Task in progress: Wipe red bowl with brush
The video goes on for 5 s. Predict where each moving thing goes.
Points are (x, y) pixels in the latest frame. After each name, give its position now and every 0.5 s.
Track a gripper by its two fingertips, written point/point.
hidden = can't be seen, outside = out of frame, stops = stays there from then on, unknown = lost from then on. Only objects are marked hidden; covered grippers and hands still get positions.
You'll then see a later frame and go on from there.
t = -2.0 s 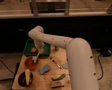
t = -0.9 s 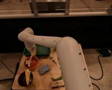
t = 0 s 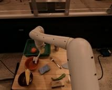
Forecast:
white dish brush: (37, 58) (32, 58) (31, 60) (33, 59) (35, 57) (30, 60) (35, 61) (37, 59) (34, 60) (30, 62) (35, 61)
robot's right gripper: (42, 54)/(41, 53) (35, 53)/(35, 52) (34, 56)/(34, 55) (41, 55)/(40, 55) (39, 52)/(39, 52) (34, 55)/(33, 54) (38, 56)/(38, 56) (41, 54)/(41, 54) (34, 54)/(34, 53) (34, 56)/(34, 56) (40, 56)/(40, 56)

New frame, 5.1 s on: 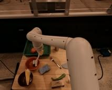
white dish brush: (36, 61) (36, 57) (35, 59) (35, 60) (34, 61) stops
robot's right gripper: (40, 55)/(40, 55) (40, 53)/(39, 52) (36, 54)/(36, 54) (39, 56)/(38, 55) stops

